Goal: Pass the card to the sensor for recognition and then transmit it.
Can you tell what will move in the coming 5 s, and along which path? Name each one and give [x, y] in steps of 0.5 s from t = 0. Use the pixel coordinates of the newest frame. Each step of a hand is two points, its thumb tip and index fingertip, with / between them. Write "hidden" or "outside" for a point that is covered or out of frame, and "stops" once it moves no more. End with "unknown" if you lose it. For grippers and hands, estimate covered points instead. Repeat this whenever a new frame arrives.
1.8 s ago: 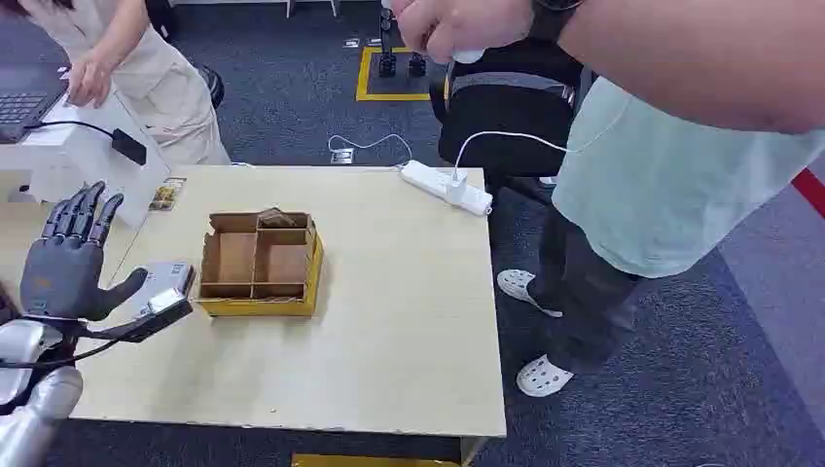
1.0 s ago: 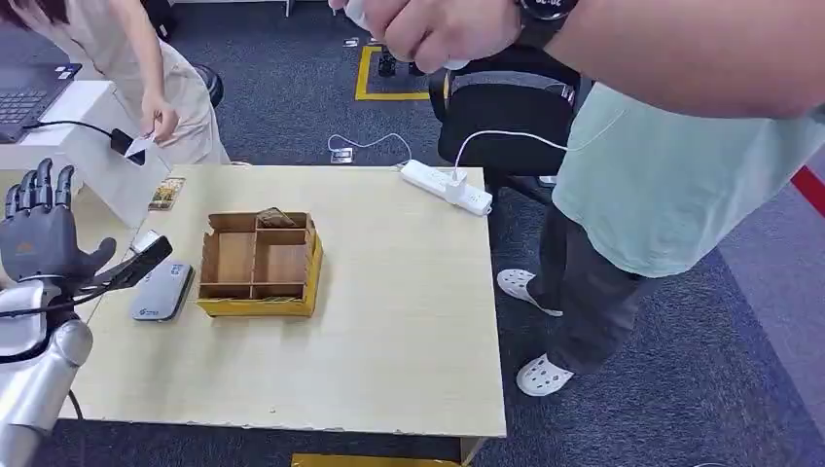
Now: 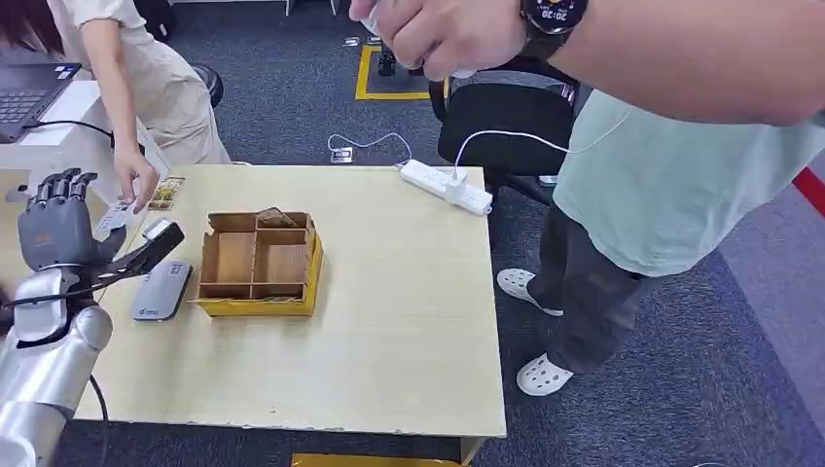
white card: [119, 214] [116, 206] [121, 238] [125, 286] hidden hidden [67, 175] [74, 156] [88, 130] [84, 111] [64, 93]
white handheld controller: [416, 32] [431, 41] [450, 144] [463, 196] [463, 204] [423, 107] hidden hidden hidden [505, 6] [660, 23]
robot hand: [122, 228]/[94, 175] [112, 212]/[106, 200] [120, 241]/[114, 228] [127, 289]/[127, 275] [143, 317]/[144, 303] [158, 322]/[158, 308] [110, 235]/[105, 223] [79, 162]/[70, 150] [105, 157]/[70, 121] [109, 224]/[78, 148] [67, 341]/[107, 254]
human hand on the left: [128, 199]/[135, 212] [129, 199]/[137, 214] [86, 121]/[90, 135] [71, 107]/[85, 122] [68, 108]/[88, 125] [69, 108]/[90, 125] [66, 102]/[85, 121] [66, 110]/[84, 128] [82, 117]/[98, 130] [90, 101]/[98, 109] [76, 81]/[84, 92]
human hand on the right: [370, 5]/[352, 15] [384, 5]/[363, 17] [418, 115]/[397, 141] [437, 175]/[417, 202] [440, 183]/[419, 209] [392, 75]/[365, 90] outside outside outside [476, 3]/[459, 10] [616, 8]/[605, 26]

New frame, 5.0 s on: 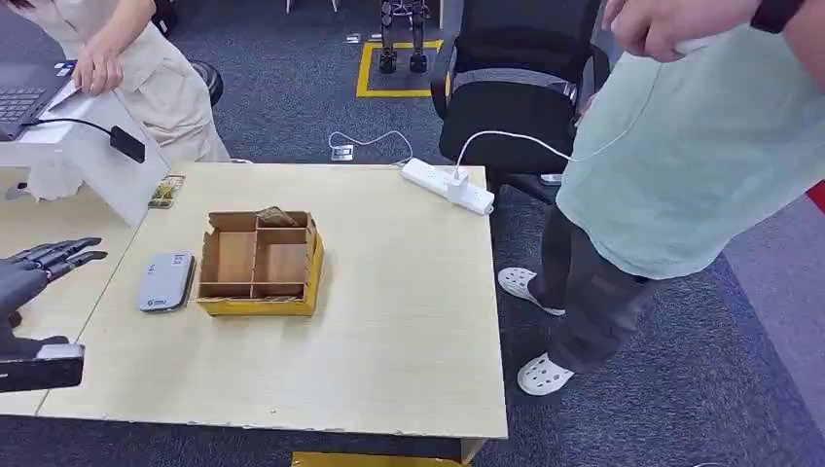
yellow picture card: [277, 301] [277, 301] [277, 301] [277, 301] [277, 301] [277, 301] [277, 301] [277, 301] [278, 302] [277, 303] [233, 254]
white handheld controller: [660, 23] [608, 35] [563, 49] [538, 67] [534, 72] [533, 62] [511, 60] [492, 69] [484, 84] [490, 83] hidden
robot hand: [67, 341]/[107, 254] [182, 351]/[213, 278] [267, 354]/[287, 287] [279, 343]/[285, 276] [264, 339]/[261, 271] [274, 345]/[271, 277] [287, 342]/[283, 273] [291, 332]/[283, 266] [289, 326]/[283, 273] [280, 310]/[279, 295] [241, 259]/[237, 247]
human hand on the left: [76, 81]/[84, 92] [71, 96]/[87, 109] [68, 105]/[88, 119] [67, 100]/[88, 116] [67, 92]/[86, 109] stops
human hand on the right: [616, 8]/[605, 26] [576, 14]/[559, 33] [540, 26]/[519, 47] [517, 45]/[497, 70] [516, 50]/[496, 77] [516, 39]/[496, 64] [495, 39]/[475, 65] [477, 50]/[458, 76] [469, 66]/[452, 91] [477, 64]/[462, 88] outside

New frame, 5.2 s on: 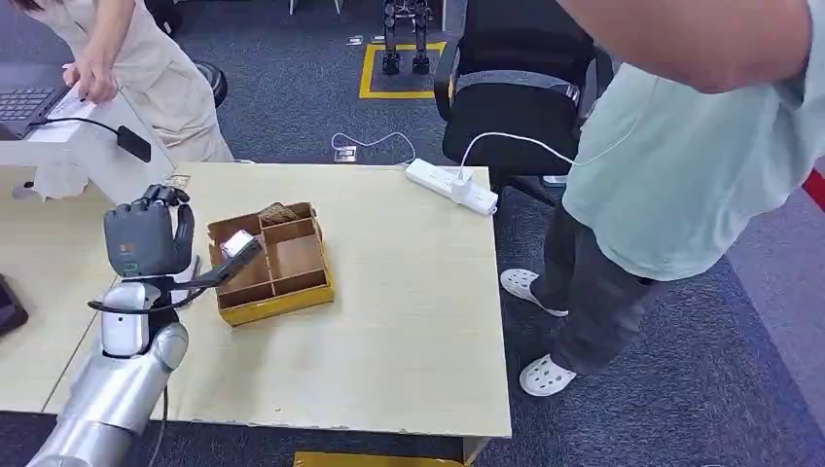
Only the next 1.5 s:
yellow picture card: [171, 200] [119, 111] [85, 76] [71, 74]
robot hand: [184, 206]/[183, 195] [130, 119]/[126, 105] [88, 84]/[81, 67] outside
human hand on the left: [67, 80]/[81, 98] [107, 74]/[134, 103] [91, 70]/[94, 80] [79, 65]/[75, 60]

